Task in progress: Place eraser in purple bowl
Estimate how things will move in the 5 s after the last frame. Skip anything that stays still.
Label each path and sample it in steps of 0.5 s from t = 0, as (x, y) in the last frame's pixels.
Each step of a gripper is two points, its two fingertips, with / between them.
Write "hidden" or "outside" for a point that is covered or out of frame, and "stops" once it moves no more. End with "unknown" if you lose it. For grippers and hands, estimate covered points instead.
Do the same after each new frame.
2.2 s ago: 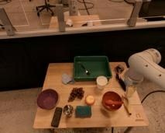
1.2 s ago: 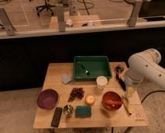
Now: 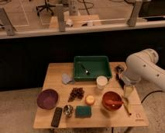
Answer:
robot's right gripper: (126, 97)/(121, 78) (124, 100)/(115, 81) (110, 113)/(94, 95) (97, 123)/(76, 110) (97, 123)/(76, 110) (87, 114)/(65, 107) (77, 112)/(56, 109) (75, 114)/(54, 111) (74, 116)/(52, 112) (72, 116)/(51, 112) (70, 116)/(50, 111)

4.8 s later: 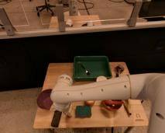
robot's right gripper: (71, 116)/(51, 111) (70, 116)/(50, 112) (69, 119)/(49, 114) (68, 122)/(49, 117) (68, 122)/(48, 116) stops

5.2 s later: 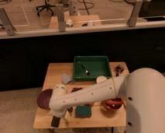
black rectangular eraser: (57, 117) (57, 117) (57, 117) (59, 117) (59, 117) (60, 117) (61, 117) (61, 116) (57, 112) (52, 108) (47, 103)
shiny metal cup: (68, 109) (68, 109) (68, 109) (67, 109) (68, 109) (69, 109) (72, 110) stops
robot's right gripper: (67, 121)/(48, 116) (67, 121)/(48, 116) (65, 121)/(50, 117) (60, 120)/(55, 118) (62, 120)/(54, 118) (60, 119)/(57, 119) (62, 118)/(59, 117) (61, 117)/(59, 115) (60, 112)/(58, 111) (54, 101)/(52, 100) (49, 104)/(42, 102)

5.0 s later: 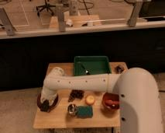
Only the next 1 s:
robot's right gripper: (49, 104)/(42, 102) (54, 105)/(36, 101) (55, 104)/(36, 99)

